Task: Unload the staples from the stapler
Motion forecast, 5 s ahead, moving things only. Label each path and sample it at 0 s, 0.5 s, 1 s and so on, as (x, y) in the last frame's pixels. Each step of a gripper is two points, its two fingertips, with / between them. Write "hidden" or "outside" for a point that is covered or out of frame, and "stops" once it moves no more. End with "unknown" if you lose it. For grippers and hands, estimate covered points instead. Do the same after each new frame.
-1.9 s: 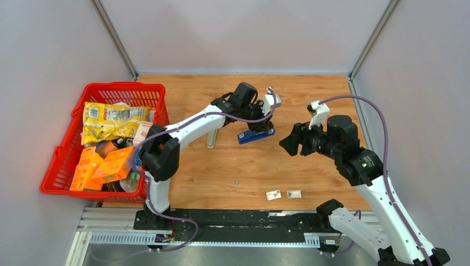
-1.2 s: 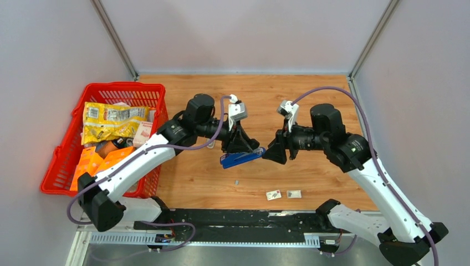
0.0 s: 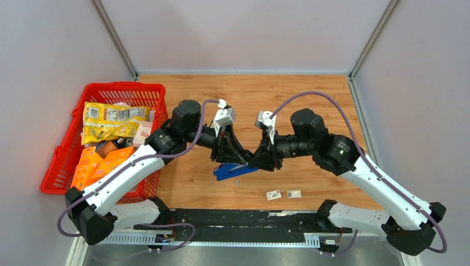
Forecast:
blue and black stapler: (236, 168) (235, 164) (235, 160) (235, 156) (233, 150) (232, 147) (232, 145) stops
robot's left gripper: (247, 157)/(247, 162) (247, 154)/(247, 159) (250, 147)/(250, 152) (251, 143)/(251, 148) (252, 124)/(253, 129) (249, 109)/(251, 113) (248, 105)/(250, 110) (248, 110)/(250, 114) stops
robot's right gripper: (249, 165)/(250, 160) (254, 179)/(255, 177) (253, 174)/(254, 172) (252, 166)/(254, 163) (244, 168)/(246, 165) (235, 171)/(236, 168) (237, 171)/(238, 168) (244, 168)/(247, 163) (243, 166)/(248, 160) (247, 164)/(253, 157) (250, 152)/(254, 148)

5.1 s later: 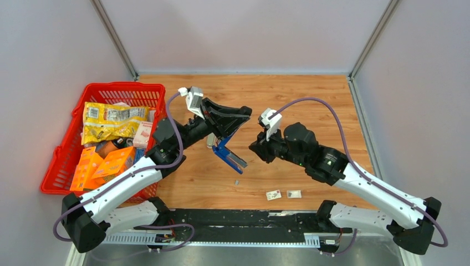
robot's left gripper: (246, 110)/(248, 114) (244, 108)/(248, 111) (243, 108)/(247, 110) (244, 112)/(248, 113) (241, 115)/(245, 116) (237, 118)/(242, 120) (233, 124)/(238, 125) (230, 124)/(235, 125) (229, 122)/(234, 123) (237, 127)/(241, 129) (242, 120)/(246, 122)
robot's right gripper: (250, 146)/(251, 145) (241, 141)/(241, 141) (237, 148)/(237, 148) (237, 149)/(237, 149) (238, 155)/(238, 155) (232, 163)/(232, 163) (226, 165)/(226, 165) (229, 164)/(229, 164) (242, 155)/(242, 155) (240, 143)/(240, 143) (239, 140)/(239, 140)

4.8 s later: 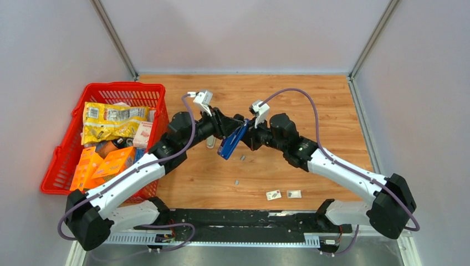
blue and black stapler: (233, 138) (236, 138) (234, 135) (234, 134) (237, 136) (237, 137) (226, 131) (222, 129) stops
robot's left gripper: (239, 122)/(243, 123) (242, 122)/(246, 123) (239, 119)/(244, 120) (237, 119)/(242, 120) (239, 127)/(243, 127) (238, 126)/(243, 126) (222, 119)/(226, 119) (217, 120)/(229, 121) (214, 112)/(230, 113) (211, 132)/(226, 134) (208, 144)/(221, 148)
robot's right gripper: (237, 136)/(237, 136) (247, 136)/(247, 136) (261, 134)/(261, 134) (262, 139)/(262, 139) (260, 142)/(260, 142) (261, 143)/(261, 143) (262, 144)/(263, 143) (260, 145)/(267, 142) (259, 150)/(269, 146) (253, 157)/(265, 153) (275, 168)/(289, 168)

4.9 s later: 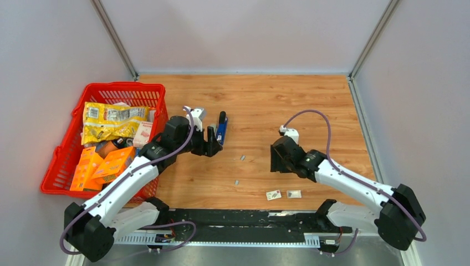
white staple box tray: (294, 194) (294, 194) hidden hidden (293, 193) (286, 190) hidden (278, 175) stops
robot's left gripper: (208, 144)/(221, 147) (210, 147)/(222, 151) (212, 149)/(223, 154) (214, 152)/(225, 157) stops
robot's right gripper: (272, 165)/(285, 165) (283, 179)/(295, 180) (287, 195)/(300, 196) (295, 196)/(307, 199) (299, 199)/(310, 202) (293, 196)/(304, 198) (277, 184)/(289, 186) (271, 174)/(283, 175) (282, 186)/(294, 187) (272, 178)/(272, 178) (264, 175)/(264, 175)

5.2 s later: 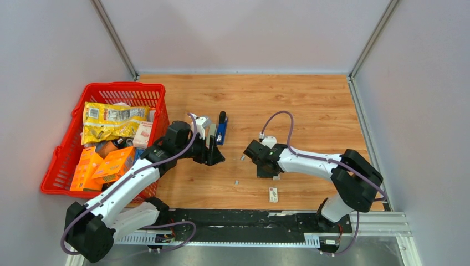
robot's left gripper: (213, 154)/(224, 158) (213, 154)/(224, 158) (213, 154)/(224, 158) (213, 154)/(224, 158) (212, 154)/(223, 159) (203, 151)/(215, 157) (200, 154)/(213, 161) stops
robot's right gripper: (264, 175)/(264, 175) (274, 176)/(274, 176) (281, 173)/(281, 173) (275, 167)/(278, 167) (251, 160)/(260, 160) (236, 154)/(249, 156) (238, 152)/(250, 156) (238, 155)/(248, 158) (240, 156)/(246, 158) (242, 157)/(244, 157) (254, 158)/(256, 159)

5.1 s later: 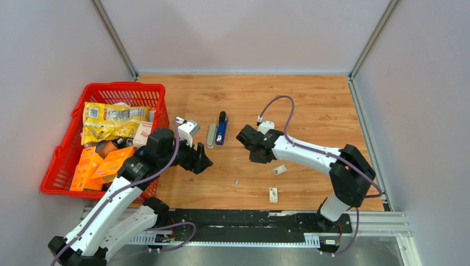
robot's right gripper: (257, 159)/(259, 159) (274, 163)/(276, 163) (280, 167)/(282, 167) (279, 168)/(281, 167) (278, 168)/(280, 168) (278, 168)/(280, 168) (278, 169)/(281, 169) (278, 168)/(284, 168) (264, 166)/(272, 165) (236, 182)/(246, 180) (228, 183)/(241, 184)

